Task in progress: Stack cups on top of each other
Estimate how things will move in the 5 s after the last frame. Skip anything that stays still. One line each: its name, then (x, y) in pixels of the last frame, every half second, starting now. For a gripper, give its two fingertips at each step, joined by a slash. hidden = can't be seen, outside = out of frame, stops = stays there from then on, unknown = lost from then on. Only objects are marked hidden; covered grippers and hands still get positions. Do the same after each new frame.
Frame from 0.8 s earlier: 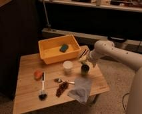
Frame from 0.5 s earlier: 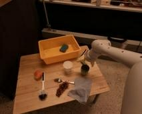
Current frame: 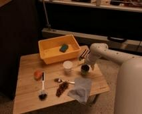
dark green cup: (85, 70) (85, 70) (85, 70) (84, 67) (80, 63) (75, 59) (71, 57) (69, 57) (69, 59) (69, 61) (70, 62)
robot's right gripper: (78, 65)/(91, 68) (80, 68)/(88, 70) (84, 69)/(85, 69) (86, 65)/(87, 65) (86, 62)/(87, 62) (76, 58)/(77, 58) (69, 55)/(69, 55) (69, 56)/(70, 56) (69, 58)/(70, 58) (65, 60)/(72, 60) (63, 61)/(76, 61)

